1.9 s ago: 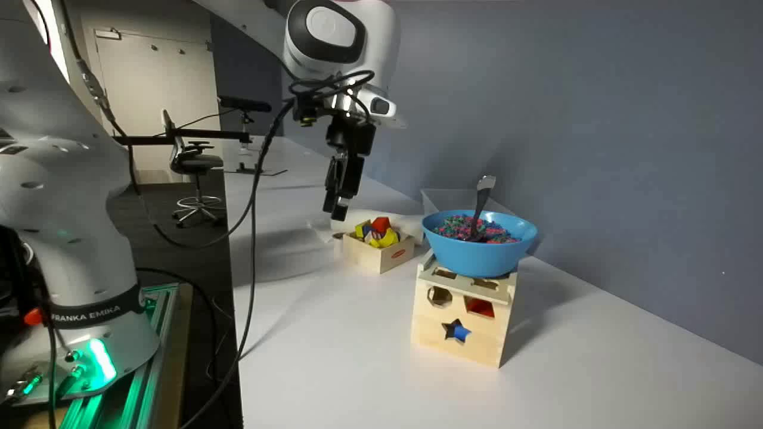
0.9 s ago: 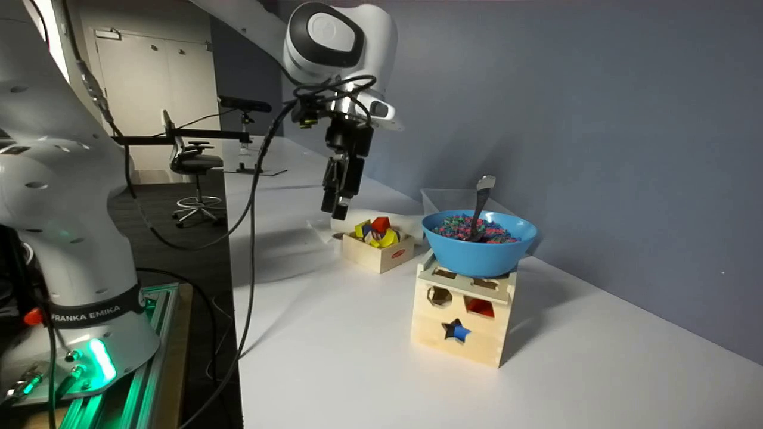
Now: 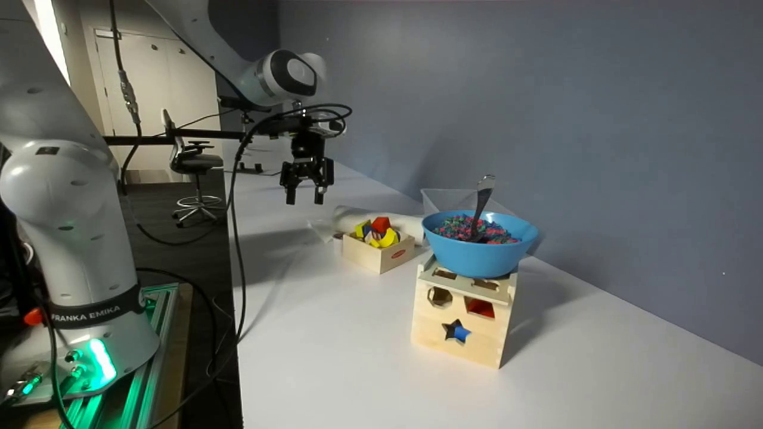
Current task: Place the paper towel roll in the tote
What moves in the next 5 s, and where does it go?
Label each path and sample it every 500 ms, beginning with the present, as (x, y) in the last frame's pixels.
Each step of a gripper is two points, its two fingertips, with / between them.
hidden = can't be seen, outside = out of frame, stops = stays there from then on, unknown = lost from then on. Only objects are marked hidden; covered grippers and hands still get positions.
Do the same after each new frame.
gripper: (319, 203)/(294, 204) (332, 202)/(304, 204) (337, 202)/(308, 208) (338, 203)/(310, 210) (350, 207)/(324, 217) (349, 208)/(324, 218) (352, 206)/(331, 218) (353, 206)/(335, 220) (360, 203)/(343, 219) (365, 203)/(347, 219) (369, 198)/(351, 215)

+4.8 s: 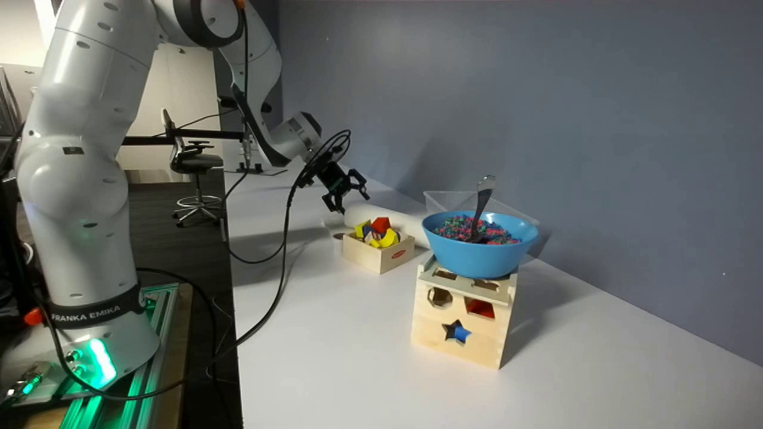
white paper towel roll: (395, 225) (396, 225) (396, 225) (396, 225) (389, 215) (379, 182) (373, 141) (395, 136) (416, 126) (438, 131) (460, 138)
gripper: (368, 199)/(350, 215) (369, 200)/(351, 216) (371, 196)/(353, 212) (370, 199)/(359, 213) (362, 189)/(359, 195) (351, 162)/(348, 167) (341, 119)/(340, 124) (366, 110)/(364, 115) (380, 102)/(379, 108) (422, 89)/(420, 95) (432, 104)/(429, 109)

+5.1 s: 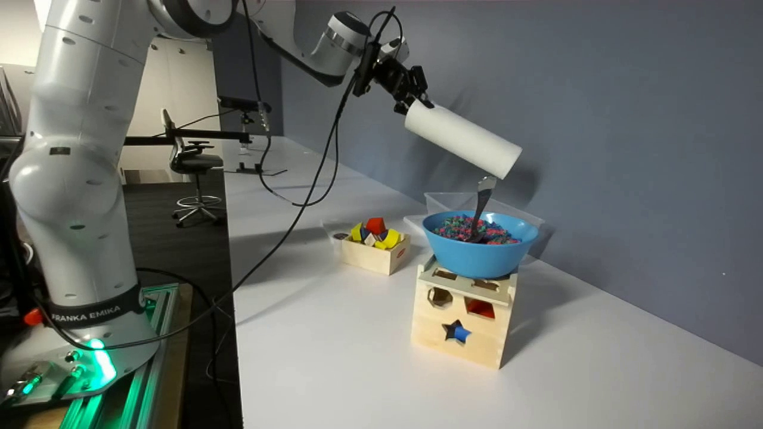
white paper towel roll: (463, 139) (462, 164) (462, 188) (464, 206) (467, 210) (467, 210) (467, 210) (467, 210) (467, 212) (466, 216) (466, 221)
gripper: (431, 107)/(429, 111) (449, 127)/(447, 131) (454, 146)/(450, 150) (439, 111)/(431, 133) (427, 100)/(410, 129) (441, 108)/(418, 136) (446, 133)/(420, 154) (462, 163)/(432, 179) (458, 169)/(428, 184) (454, 202)/(425, 210) (440, 220)/(425, 222)

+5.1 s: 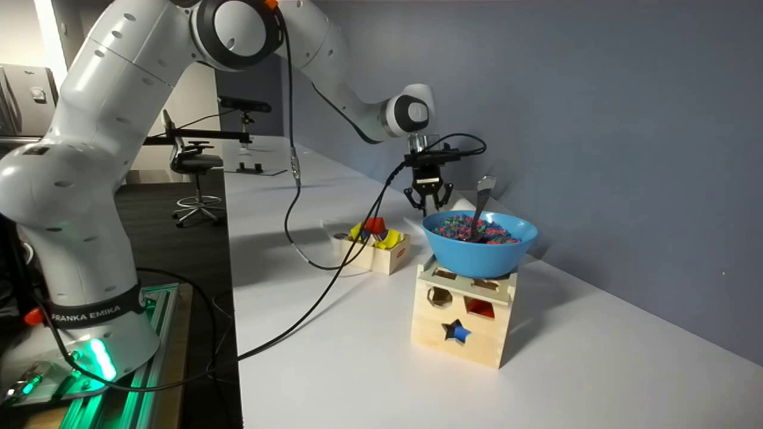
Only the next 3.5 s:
white paper towel roll: (466, 222) (446, 220) (425, 216) (404, 208) (394, 209) (389, 209) (384, 209) (380, 210)
clear plastic tote: (476, 225) (451, 222) (426, 218) (404, 211) (394, 211) (389, 213) (384, 215) (380, 216)
gripper: (438, 220)/(426, 222) (424, 217)/(423, 217) (397, 205)/(396, 205) (383, 198)/(381, 198) (370, 204)/(369, 205) (362, 197)/(361, 197) (370, 183)/(357, 187) unknown

